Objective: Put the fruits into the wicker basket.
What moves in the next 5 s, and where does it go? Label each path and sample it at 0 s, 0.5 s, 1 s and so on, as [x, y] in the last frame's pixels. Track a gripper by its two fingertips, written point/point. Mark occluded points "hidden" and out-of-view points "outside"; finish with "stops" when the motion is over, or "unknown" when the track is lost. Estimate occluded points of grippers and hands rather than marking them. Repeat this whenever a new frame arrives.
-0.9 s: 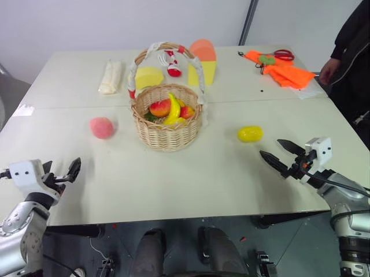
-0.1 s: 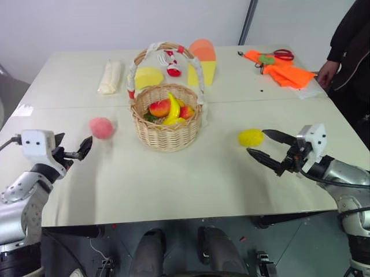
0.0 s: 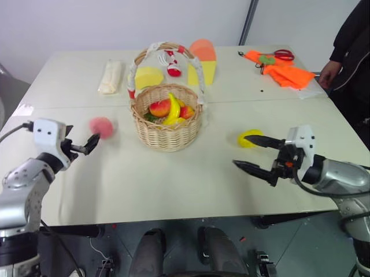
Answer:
pink peach: [102, 128] [108, 121] [113, 114] [140, 98] [166, 109] [149, 117] [148, 116] [148, 116] [147, 115] [170, 110] [209, 101]
yellow lemon: [251, 138] [253, 139] [255, 139] [256, 139] [250, 138] [250, 137] [241, 133] [205, 127] [169, 121] [183, 114] [222, 105]
wicker basket with fruit: [167, 105] [170, 105] [172, 104] [175, 104] [167, 105] [167, 105] [167, 105] [167, 105] [167, 105] [190, 101] [232, 95]
left gripper: [73, 126]/[99, 133] [88, 116]/[110, 126] [103, 106]/[120, 118] [138, 87]/[150, 102] [162, 96]/[181, 115] [169, 125]/[183, 148] [161, 141]/[175, 162] [149, 134]/[165, 153] [138, 127]/[156, 144] [139, 123]/[158, 140] [144, 121]/[163, 139]
right gripper: [233, 161]/[243, 137] [223, 156]/[234, 130] [212, 152]/[224, 123] [206, 144]/[218, 114] [224, 140]/[237, 113] [246, 150]/[249, 126] [238, 139]/[240, 122] [206, 124]/[217, 103] [175, 110]/[193, 83] [207, 97]/[225, 77] [254, 88]/[266, 73]

